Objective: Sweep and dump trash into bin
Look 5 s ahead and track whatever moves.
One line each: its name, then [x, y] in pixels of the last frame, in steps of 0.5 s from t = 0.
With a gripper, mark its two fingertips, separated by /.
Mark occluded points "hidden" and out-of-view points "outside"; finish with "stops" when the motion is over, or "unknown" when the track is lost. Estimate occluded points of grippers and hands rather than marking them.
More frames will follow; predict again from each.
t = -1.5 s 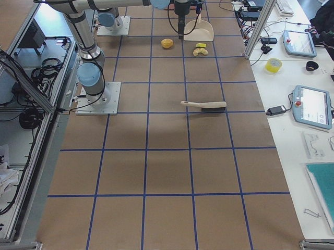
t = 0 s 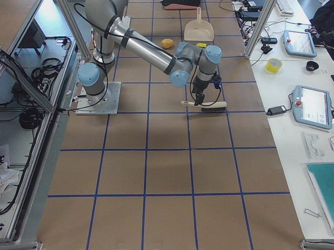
beige hand brush with black bristles: [207, 106] [207, 106] [207, 106] [207, 106] [207, 106] [207, 100] [206, 88] [206, 76] [202, 68] [196, 61] [192, 55]
robot's left gripper: outside outside outside outside [193, 9]/[204, 9] [191, 15]/[202, 16] [192, 16]/[203, 16] [192, 17]/[202, 18] [195, 19]/[199, 19] stops
robot's right gripper: [194, 93]/[196, 105] [189, 99]/[191, 111] [186, 102]/[187, 111] [188, 101]/[189, 111] [189, 104]/[190, 109] [189, 105]/[190, 108] [192, 98]/[193, 102] [190, 76]/[190, 78] [182, 55]/[181, 57] [179, 50]/[178, 52] [177, 50]/[176, 52]

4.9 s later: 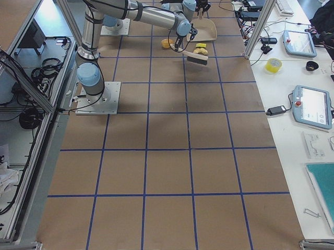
beige hand brush with black bristles: [192, 56] [192, 54] [192, 52] [196, 45] [201, 39] [200, 39] [194, 42] [186, 45] [176, 48] [166, 50] [164, 48]
beige dustpan: [202, 29] [201, 31] [201, 33] [200, 33] [200, 33] [200, 33] [200, 31] [195, 30] [185, 29] [175, 28] [171, 29]
yellow sponge piece: [201, 45] [201, 45] [201, 45] hidden hidden [201, 31] [201, 30] [196, 29] [187, 28] [177, 27] [173, 27]
small pale croissant: [200, 52] [200, 51] [200, 51] hidden hidden hidden [206, 34] [200, 34] [190, 33] [180, 32] [177, 32]
robot's left gripper: [198, 17]/[202, 17] [196, 21]/[200, 21] [196, 22]/[200, 22] [196, 22]/[200, 22] [196, 22]/[200, 22] [196, 22]/[200, 22] [197, 21]/[201, 21] [193, 16]/[197, 17] [182, 15]/[186, 15] [170, 16]/[174, 16] [165, 17]/[169, 17]
robot's right gripper: [177, 50]/[176, 52] [177, 49]/[176, 51] [178, 47]/[177, 49] [183, 40]/[183, 42] [186, 37]/[186, 39] [186, 37]/[186, 39] [182, 38]/[182, 40] [171, 40]/[170, 42] [158, 43]/[156, 45] [150, 43]/[149, 45] [149, 39]/[147, 41]

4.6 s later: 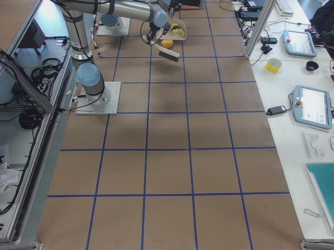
beige hand brush with black bristles: [163, 51] [165, 47] [166, 42] [168, 38] [172, 35] [175, 34] [178, 37] [181, 40] [195, 52] [200, 71] [204, 91]
beige dustpan: [172, 28] [171, 29] [169, 31] [168, 31] [168, 31] [168, 31] [169, 30] [170, 30] [174, 16] hidden hidden
orange round bun: [167, 43] [169, 40] [170, 37] [171, 35] hidden hidden hidden [176, 33] hidden hidden hidden
robot's left gripper: [168, 16]/[172, 16] [165, 18]/[169, 18] [165, 19]/[169, 19] [166, 19]/[170, 19] [166, 19]/[170, 19] [166, 19]/[170, 19] [166, 19]/[170, 19] [168, 18]/[171, 19] [173, 13]/[177, 13] [181, 1]/[185, 0] outside
robot's right gripper: [149, 42]/[148, 43] [149, 40]/[148, 41] [151, 39]/[150, 41] [155, 33]/[154, 36] [158, 30]/[158, 32] [159, 33]/[159, 36] [159, 36]/[159, 39] [165, 39]/[165, 42] [178, 53]/[178, 55] [186, 77]/[186, 80] [188, 93]/[188, 97]

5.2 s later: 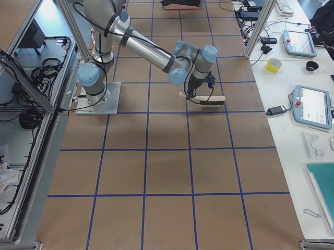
beige hand brush with black bristles: [205, 99] [204, 101] [204, 103] [203, 104] stops
robot's right gripper: [188, 97]/[188, 100] [187, 100]/[187, 103] [186, 101]/[186, 104] [185, 100]/[186, 105] [187, 96]/[188, 107] [200, 77]/[201, 89] [194, 42]/[193, 53] [187, 29]/[185, 39] [185, 30]/[184, 40] [187, 27]/[186, 38] [189, 28]/[188, 39]

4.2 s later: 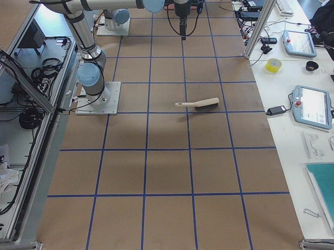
beige dustpan: hidden hidden [209, 1] [208, 9] [207, 19] [206, 27] [203, 29] [201, 30] stops
robot's left gripper: outside outside outside outside [202, 13]/[206, 12] [202, 18]/[205, 18] [201, 19]/[204, 19] stops

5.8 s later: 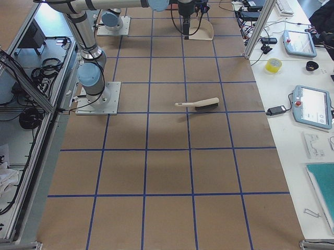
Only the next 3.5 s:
robot's left gripper: [197, 17]/[201, 18] [195, 14]/[202, 15] [198, 3]/[207, 6] outside outside outside outside outside

